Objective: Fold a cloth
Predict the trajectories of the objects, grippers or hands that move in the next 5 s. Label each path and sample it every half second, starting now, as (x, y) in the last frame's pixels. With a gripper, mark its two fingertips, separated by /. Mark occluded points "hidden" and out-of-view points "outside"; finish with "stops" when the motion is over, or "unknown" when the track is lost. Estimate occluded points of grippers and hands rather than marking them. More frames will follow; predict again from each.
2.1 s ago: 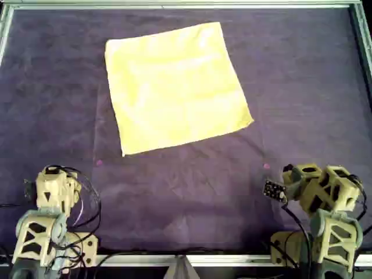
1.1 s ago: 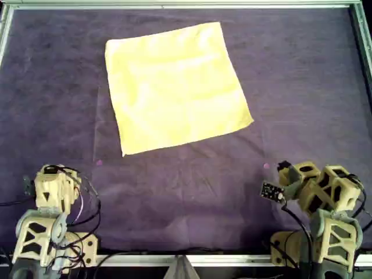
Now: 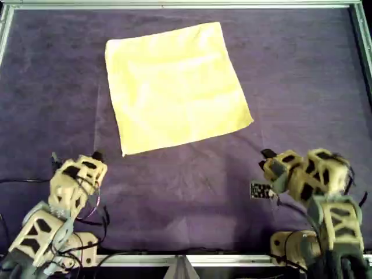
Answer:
yellow cloth: (174, 89) (174, 89) (174, 89) (174, 89) (174, 89) (174, 89) (174, 89) (174, 89) (174, 89) (183, 95) (185, 96)
left gripper: (102, 155)/(98, 152) (111, 156)/(105, 151) (120, 157)/(112, 150) (128, 157)/(118, 149) (132, 153)/(121, 145) (131, 153)/(121, 145) (131, 148)/(128, 145) (131, 147)/(128, 145) (130, 146)/(128, 145) (127, 145)/(124, 144) (127, 140)/(125, 138)
right gripper: (259, 164)/(263, 151) (254, 153)/(258, 141) (249, 142)/(253, 131) (244, 134)/(248, 124) (239, 133)/(241, 123) (234, 127)/(233, 116) (233, 123)/(230, 114) (231, 120)/(231, 117) (231, 120)/(232, 117) (240, 138)/(241, 135) (238, 133)/(239, 130)

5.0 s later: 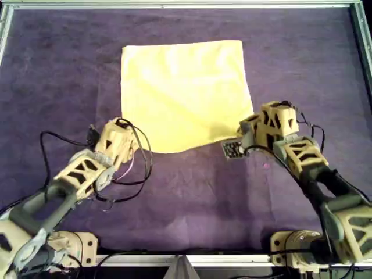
yellow cloth: (185, 96) (184, 85) (183, 82) (183, 78) stops
left gripper: (127, 140)/(125, 138) (123, 96)/(120, 95) (123, 85)/(120, 83) (124, 73)/(121, 71) (125, 64)/(122, 62) (126, 59)/(123, 57) (128, 53)/(124, 52) (127, 62)/(119, 58) (128, 67)/(120, 64) (124, 70)/(116, 68) (125, 72)/(117, 70)
right gripper: (238, 133)/(239, 130) (228, 101)/(230, 98) (225, 86)/(227, 83) (222, 71)/(225, 68) (223, 59)/(226, 56) (230, 52)/(233, 49) (238, 45)/(241, 42) (238, 41)/(242, 33) (236, 45)/(240, 38) (238, 55)/(241, 48) (244, 56)/(247, 49)

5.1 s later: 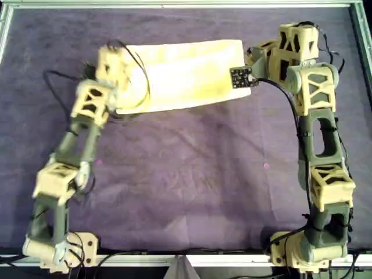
left gripper: (126, 73)/(117, 70) (128, 75)/(120, 71) (120, 83)/(111, 78) (98, 84)/(89, 79) (57, 93)/(48, 88) (53, 128)/(47, 126) (70, 143)/(65, 142) (75, 142)/(70, 141) (87, 137)/(80, 135) (104, 130)/(96, 126) (122, 123)/(111, 117)
right gripper: (245, 56)/(248, 48) (250, 61)/(253, 54) (265, 61)/(267, 53) (283, 63)/(286, 54) (305, 80)/(307, 71) (290, 140)/(294, 131) (278, 150)/(281, 142) (276, 149)/(280, 141) (268, 139)/(272, 130) (255, 123)/(257, 115) (242, 108)/(243, 99)

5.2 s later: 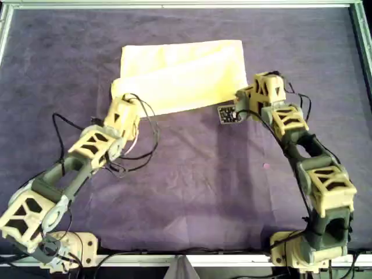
yellow cloth: (180, 78) (180, 78) (180, 78) (181, 78) (182, 80) (187, 95) (193, 109) (195, 117) stops
left gripper: (129, 120)/(117, 114) (128, 114)/(117, 108) (126, 110)/(118, 106) (124, 108)/(119, 105) (122, 109)/(119, 107) (121, 123)/(118, 121) (119, 137)/(116, 135) (117, 144)/(112, 141) (113, 145)/(107, 138) (100, 144)/(95, 136) (99, 146)/(95, 138)
right gripper: (237, 102)/(237, 93) (237, 98)/(238, 90) (237, 95)/(238, 89) (238, 94)/(238, 90) (239, 97)/(240, 94) (245, 114)/(246, 111) (251, 131)/(252, 129) (255, 141)/(256, 137) (259, 141)/(261, 131) (269, 155)/(271, 146) (264, 161)/(267, 151)

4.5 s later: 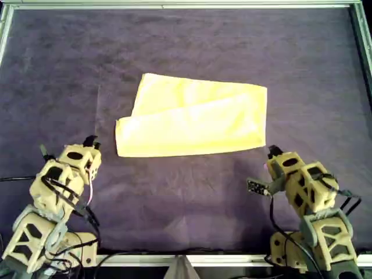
yellow cloth: (194, 118) (194, 118) (194, 118) (194, 118) (189, 116) (179, 115) (165, 115) (154, 116) stops
left gripper: (100, 144)/(95, 136) (99, 146)/(95, 138) (99, 148)/(95, 139) (99, 148)/(95, 140) (99, 148)/(95, 140) (96, 148)/(92, 139) (89, 146)/(85, 137) (83, 145)/(78, 136) (82, 144)/(77, 136) stops
right gripper: (269, 155)/(271, 146) (264, 161)/(267, 151) (257, 155)/(259, 146) (254, 144)/(255, 139) (239, 125)/(240, 121) (206, 111)/(208, 107) (159, 115)/(161, 112) (124, 117)/(126, 113) (134, 108)/(136, 103) (171, 112)/(173, 105) (248, 135)/(251, 127)

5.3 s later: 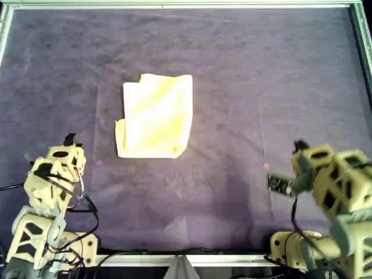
left gripper: (82, 144)/(74, 134) (79, 146)/(73, 136) (76, 147)/(71, 138) (73, 148)/(69, 140) stops
right gripper: (294, 149)/(298, 141) (291, 156)/(296, 148) (289, 163)/(294, 155) (287, 170)/(292, 162) (287, 172)/(292, 164) stops

